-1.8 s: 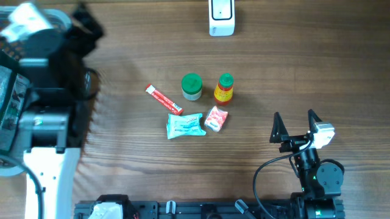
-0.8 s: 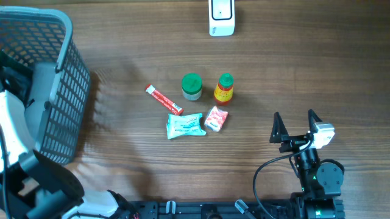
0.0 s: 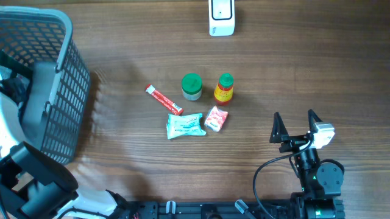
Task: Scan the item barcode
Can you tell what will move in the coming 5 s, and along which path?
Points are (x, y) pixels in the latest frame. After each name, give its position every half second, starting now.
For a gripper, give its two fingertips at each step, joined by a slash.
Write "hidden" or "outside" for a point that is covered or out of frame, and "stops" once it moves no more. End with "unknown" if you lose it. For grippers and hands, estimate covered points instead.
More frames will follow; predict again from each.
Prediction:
green 3M glove packet: (5, 105) (5, 105) (11, 105) (39, 107) (54, 108) (53, 107) (45, 101) (26, 74) (50, 56) (162, 53) (231, 64)
robot's left gripper: outside/(12, 92) outside/(17, 98) outside/(16, 97) (1, 112)/(33, 101) (13, 104)/(44, 95) (29, 107)/(57, 103) (50, 98)/(50, 98) (12, 64)/(12, 64) (6, 29)/(6, 29) (142, 43)/(142, 43) (181, 71)/(181, 71)

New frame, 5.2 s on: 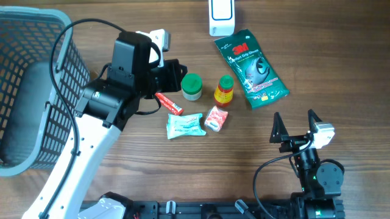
robot's left gripper: (185, 68)/(185, 68) (180, 71)/(180, 71) (184, 29)/(184, 29) outside (99, 7)/(156, 35) (86, 42)/(143, 70) outside/(59, 192) outside outside outside outside

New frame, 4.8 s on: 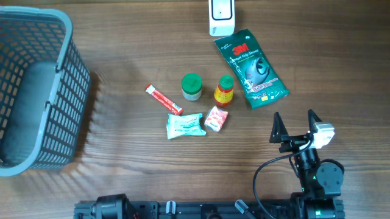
robot's left gripper: outside outside outside outside/(51, 166) (33, 140)/(92, 140) (40, 133)/(94, 131) (58, 121)/(105, 120) (64, 120)/(110, 121) (67, 120)/(113, 121) stops
robot's right gripper: (277, 113)/(308, 110) (277, 113)/(308, 110) (277, 113)/(308, 110) (277, 113)/(307, 110) (277, 113)/(308, 110) (277, 113)/(308, 110) (277, 113)/(308, 110) (272, 115)/(293, 111) (266, 119)/(264, 122) (278, 112)/(279, 121) (286, 76)/(298, 108)

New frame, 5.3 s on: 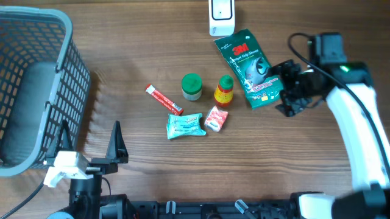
red sauce bottle with yellow label: (224, 91) (224, 91) (224, 91) (224, 91) (227, 91) (234, 96) (236, 98) (236, 98) (235, 98) (234, 97) (233, 94)
robot's left gripper: (70, 120)/(114, 121) (70, 120)/(114, 121) (70, 120)/(114, 121) (70, 120)/(114, 121) (70, 120)/(114, 121) (70, 120)/(114, 121) (70, 120)/(114, 121) (70, 120)/(114, 121) (79, 119)/(123, 124) (80, 118)/(124, 125) (83, 118)/(126, 125)
robot's right gripper: (264, 78)/(275, 105) (228, 55)/(241, 84) (216, 78)/(227, 98) (223, 82)/(231, 91) (225, 86)/(239, 88) (230, 90)/(244, 86) (228, 88)/(247, 83) (230, 74)/(259, 92) (235, 82)/(246, 107) (231, 86)/(239, 99) (223, 85)/(242, 87)

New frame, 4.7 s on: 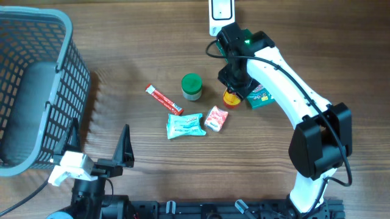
red sauce bottle with yellow label: (233, 95) (233, 94) (233, 93) (232, 94) (234, 90) (235, 86) (233, 89) (234, 88) (234, 88) (234, 88) (231, 89)
robot's left gripper: (80, 118)/(124, 125) (86, 118)/(128, 126) (86, 118)/(128, 126) (86, 118)/(128, 126) (86, 118)/(128, 126) (86, 118)/(128, 126) (86, 118)/(129, 127) (87, 118)/(129, 127) (90, 118)/(132, 128) stops
robot's right gripper: (227, 85)/(239, 95) (222, 87)/(243, 83) (219, 69)/(245, 88) (225, 80)/(238, 100) (228, 85)/(236, 92) (230, 84)/(243, 82) (220, 88)/(247, 79) (218, 71)/(249, 65) (214, 66)/(245, 63) (216, 84)/(245, 82) (222, 84)/(238, 84)

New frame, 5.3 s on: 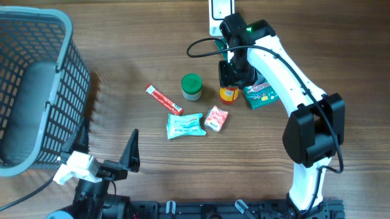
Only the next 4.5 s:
red sauce bottle with yellow label: (230, 90) (230, 90) (230, 91) (229, 92) (227, 98) (217, 104) (216, 113) (201, 121) (194, 121) (191, 103)
robot's right gripper: (223, 86)/(238, 86) (215, 78)/(245, 77) (214, 82)/(242, 81) (221, 87)/(237, 87) (224, 95)/(238, 95) (212, 94)/(225, 96) (220, 102)/(232, 103) (204, 112)/(212, 121) (200, 113)/(207, 122) (199, 99)/(205, 100)

